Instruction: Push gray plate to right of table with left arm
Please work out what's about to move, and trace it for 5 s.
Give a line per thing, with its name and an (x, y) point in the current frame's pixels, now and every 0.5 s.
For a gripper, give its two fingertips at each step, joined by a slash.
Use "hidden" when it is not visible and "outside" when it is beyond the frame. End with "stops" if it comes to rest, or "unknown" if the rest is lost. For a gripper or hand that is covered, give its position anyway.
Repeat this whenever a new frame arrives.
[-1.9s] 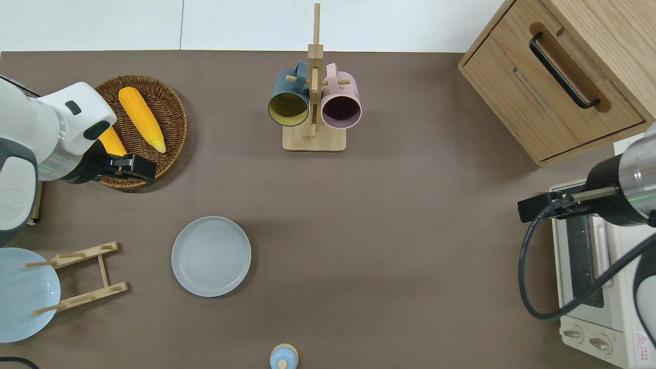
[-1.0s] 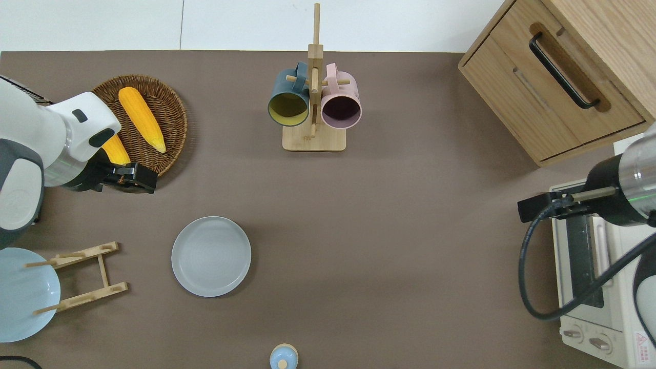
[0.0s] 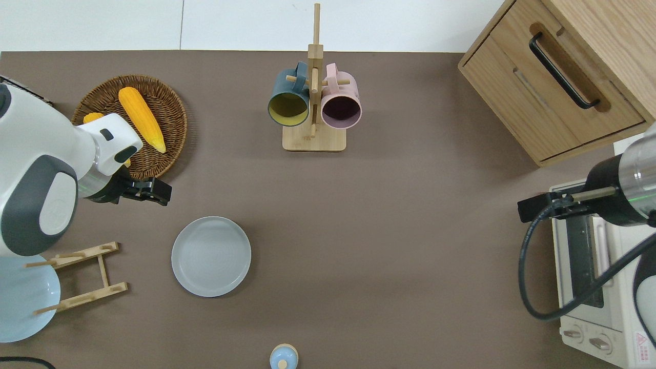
gray plate: (211, 256) (211, 256) (211, 256) (211, 256) (211, 256) (211, 256) (212, 252) (214, 247) (229, 246) (258, 249) (287, 251)
robot's left gripper: (165, 203)/(121, 201) (181, 208)/(141, 206) (193, 219)/(156, 216) (194, 234)/(158, 226) (195, 238)/(161, 227) (196, 240)/(165, 229) (188, 236)/(178, 232) (184, 234)/(182, 233) (187, 234)/(186, 233) (214, 238)/(212, 237) (243, 244)/(242, 243)

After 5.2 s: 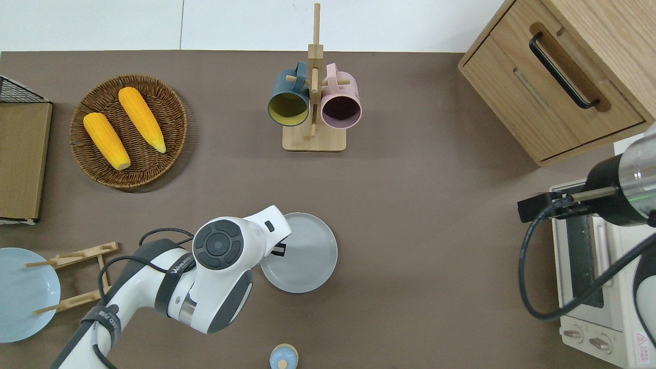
gray plate: (298, 252) (342, 257) (378, 258) (401, 259) stops
robot's left gripper: (264, 247)/(262, 247) (306, 254)/(305, 254) (342, 258)/(340, 258) (366, 259)/(364, 259) (370, 258)/(363, 258) (381, 254)/(347, 254) (377, 228)/(338, 230) (341, 197)/(298, 197) (281, 182)/(234, 177) (211, 174)/(160, 170) (179, 189)/(128, 186)

